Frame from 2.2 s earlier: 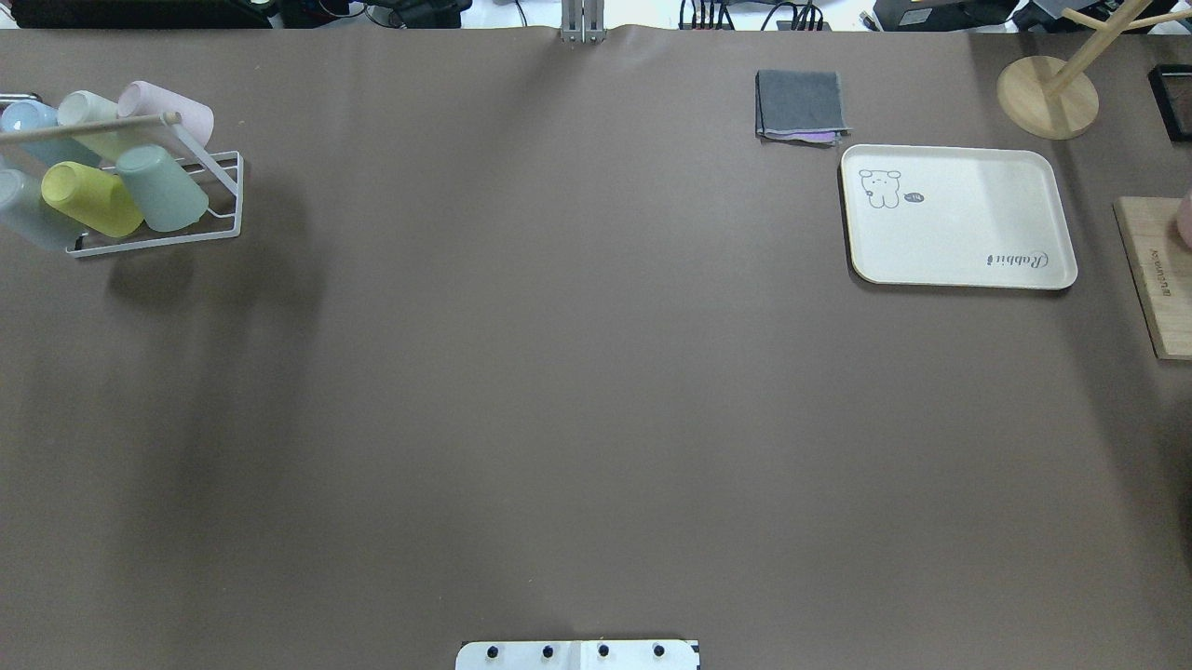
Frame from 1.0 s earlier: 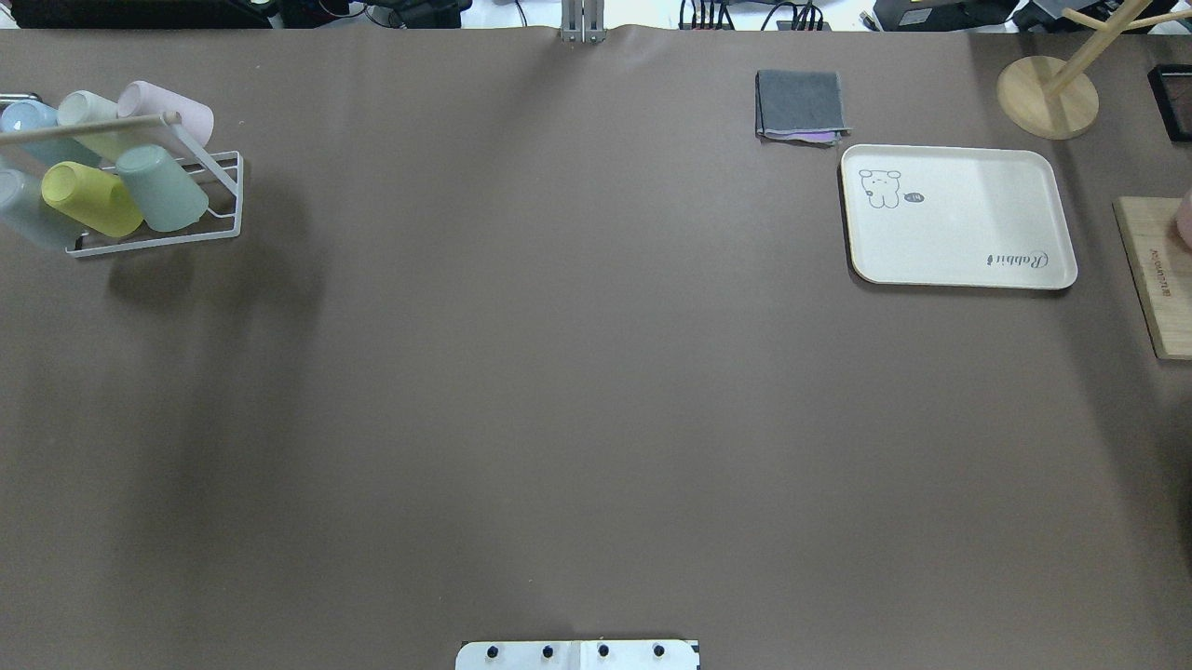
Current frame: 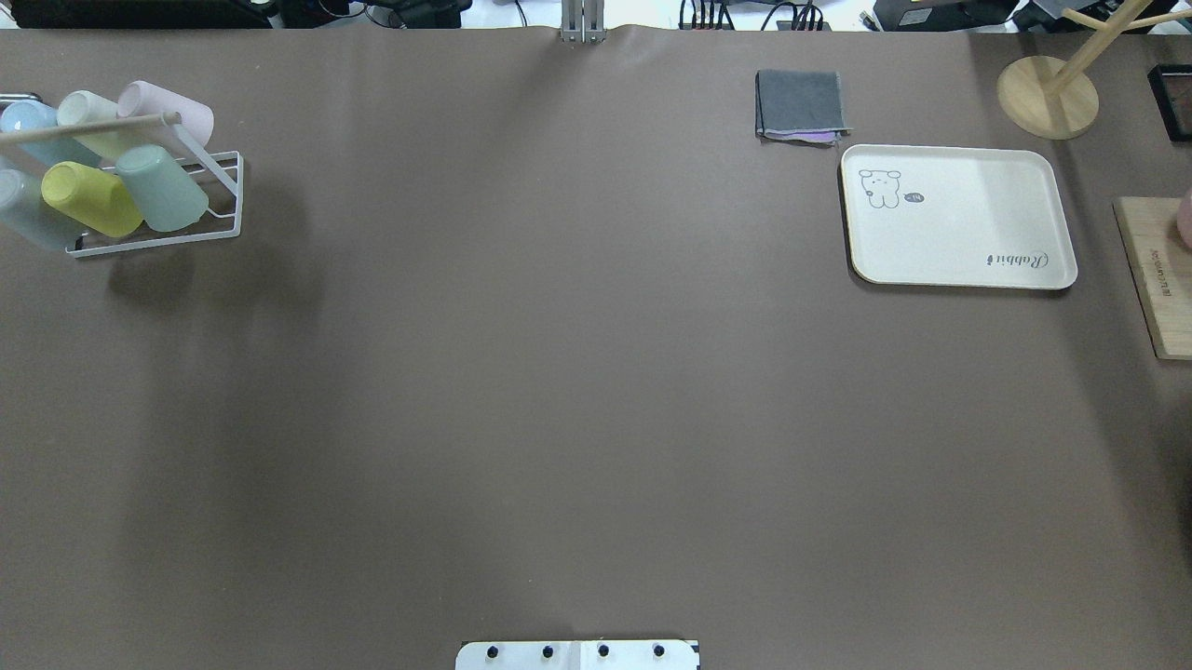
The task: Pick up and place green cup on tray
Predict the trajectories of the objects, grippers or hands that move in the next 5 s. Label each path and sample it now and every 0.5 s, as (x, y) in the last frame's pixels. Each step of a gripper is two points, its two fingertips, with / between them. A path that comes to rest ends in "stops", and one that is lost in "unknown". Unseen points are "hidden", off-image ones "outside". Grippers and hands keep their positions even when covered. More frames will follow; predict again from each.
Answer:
robot's left gripper: outside outside (10, 178)/(80, 209) (87, 162)/(138, 231) (151, 161)/(160, 246) (196, 177)/(156, 244) (198, 204)/(141, 256) (185, 231)/(124, 276) (225, 227)/(160, 260) (227, 209)/(159, 239) (196, 197)/(129, 228)
robot's right gripper: outside outside outside (1187, 231)/outside (1143, 245)/outside (1100, 255)/(1158, 243) (1067, 244)/(1120, 230) (1048, 244)/(1099, 232) (1052, 253)/(1099, 242) (1058, 254)/(1089, 247) (1060, 256)/(1089, 249)

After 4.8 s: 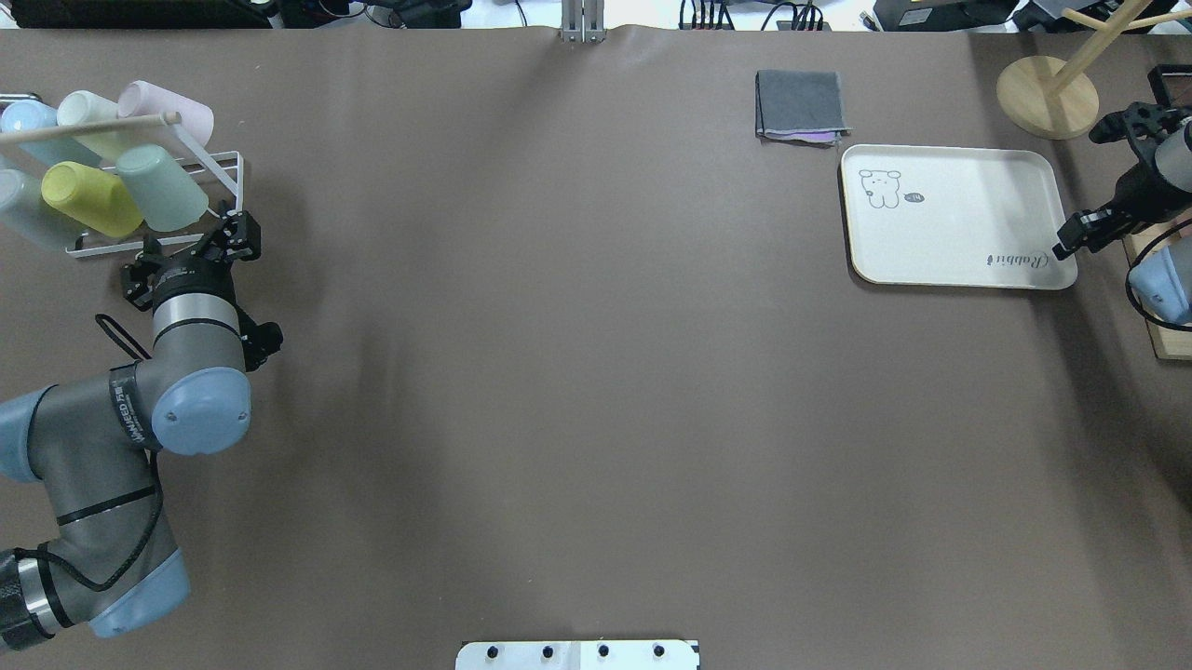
green cup: (162, 188) (162, 188) (162, 188) (159, 188) (162, 186) (160, 184) (160, 184) (168, 175) (168, 159) (142, 143) (115, 127)
white rabbit tray: (957, 216) (957, 216) (959, 216) (944, 234) (921, 209) (922, 179) (899, 150) (705, 171) (594, 216) (582, 246) (571, 277)
robot's left gripper: (205, 197)/(137, 228) (192, 200)/(126, 231) (195, 197)/(128, 225) (201, 183)/(134, 210) (208, 180)/(141, 206) (206, 179)/(140, 205) (207, 179)/(145, 203) (214, 171)/(156, 193) (219, 156)/(164, 176) (198, 150)/(140, 169) (167, 132)/(105, 152)
robot's right gripper: (1059, 255)/(1090, 248) (1061, 255)/(1086, 249) (1064, 253)/(1077, 250) (1057, 238)/(1060, 237) (1042, 210)/(1045, 210) (1054, 189)/(1057, 189) (987, 156)/(990, 157) (806, 204)/(810, 204) (707, 272)/(710, 273) (678, 313)/(681, 313) (678, 329)/(681, 330)

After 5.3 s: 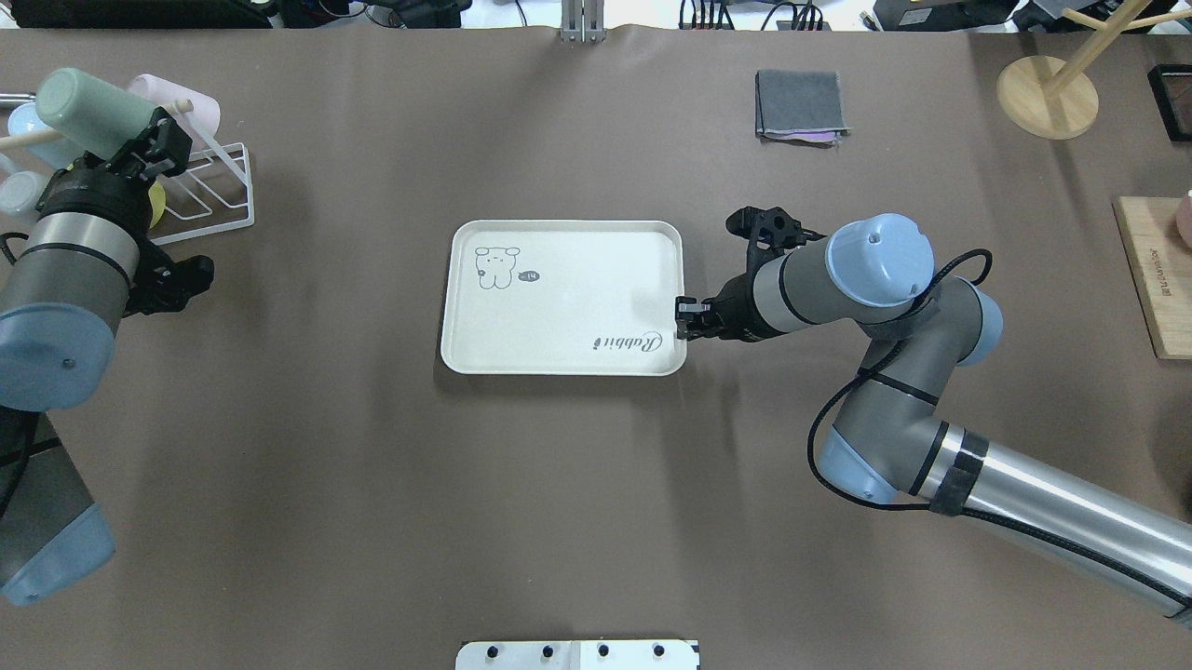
green cup: (97, 115) (151, 149) (206, 183) (277, 217) (364, 251) (455, 272) (525, 302) (547, 285) (564, 270) (572, 266) (576, 266)
robot's left gripper: (161, 115)/(104, 140) (186, 130)/(159, 174) (218, 152)/(243, 210) (274, 199)/(317, 243) (357, 222)/(400, 256) (453, 245)/(493, 275) (514, 272)/(555, 298) (545, 257)/(587, 283) (547, 236)/(589, 261) (555, 232)/(596, 255) (557, 230)/(602, 255)
robot's right gripper: (679, 333)/(682, 333) (685, 333)/(688, 333) (695, 334)/(698, 335) (696, 337)/(699, 338) (677, 327)/(716, 335) (710, 297)/(766, 311) (809, 264)/(872, 286) (964, 243)/(1031, 251) (1137, 256)/outside outside outside

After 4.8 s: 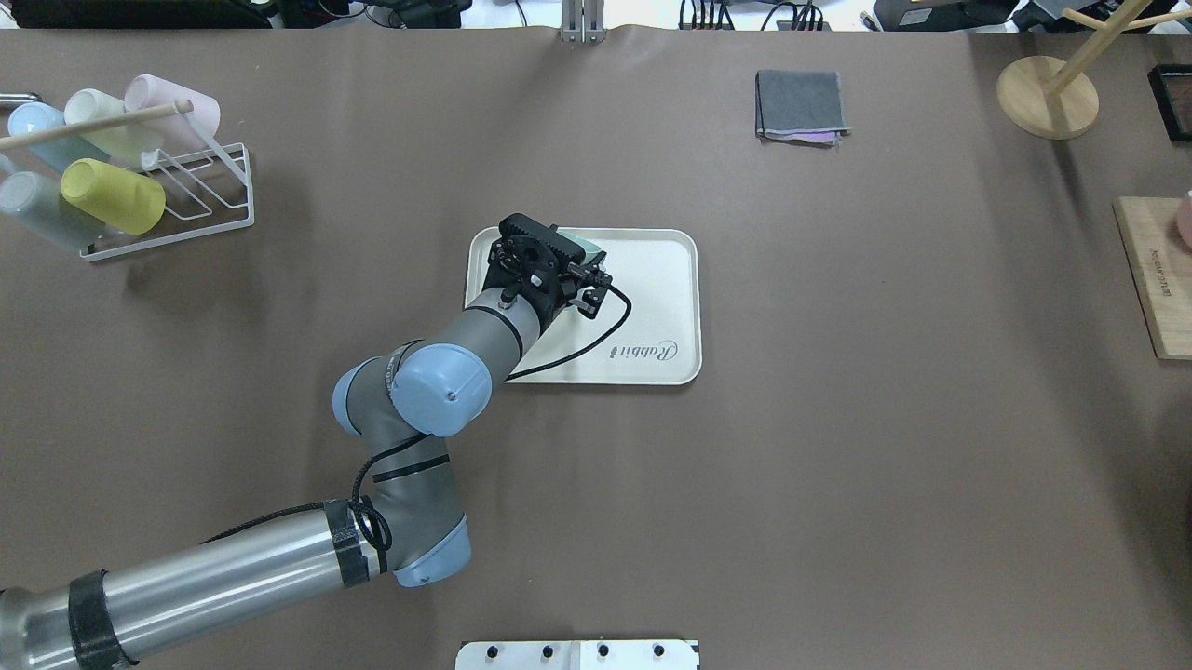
robot's left gripper: (557, 231)/(600, 254) (557, 230)/(602, 255) (557, 230)/(603, 255) (555, 230)/(603, 257) (555, 231)/(604, 259) (554, 231)/(604, 260) (553, 231)/(604, 261) (553, 231)/(604, 261) (550, 231)/(604, 262) (559, 217)/(620, 252) (475, 129)/(542, 165)

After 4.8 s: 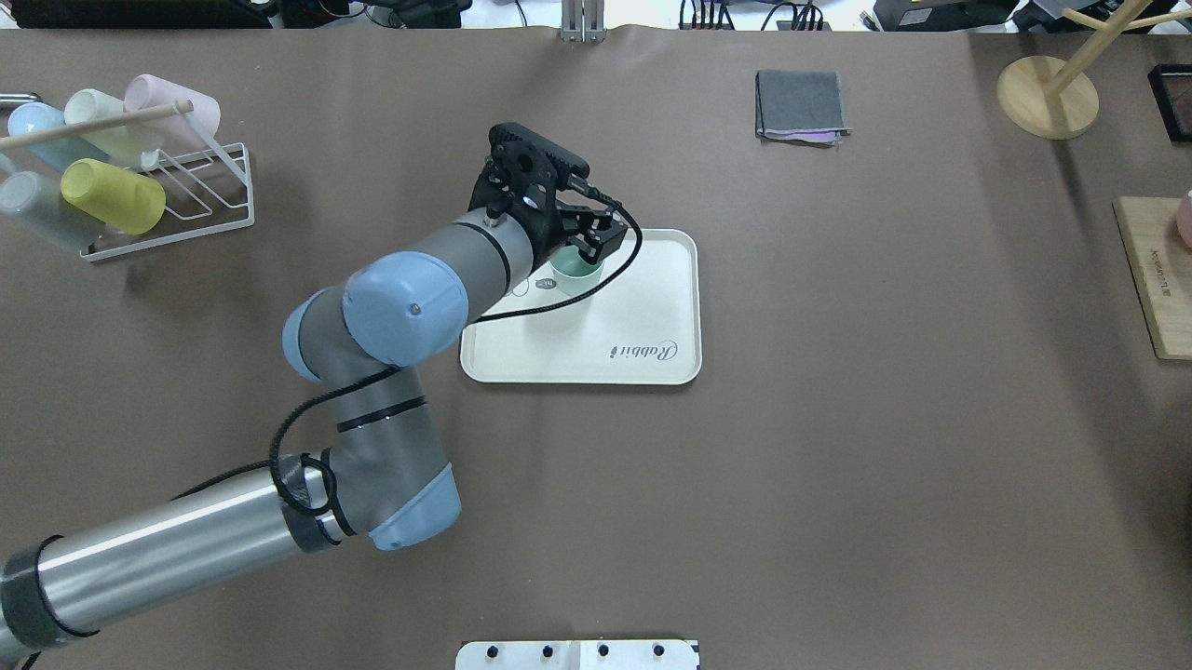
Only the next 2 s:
robot's left gripper: (542, 169)/(608, 206) (304, 71)/(372, 97) outside/(9, 0) outside outside

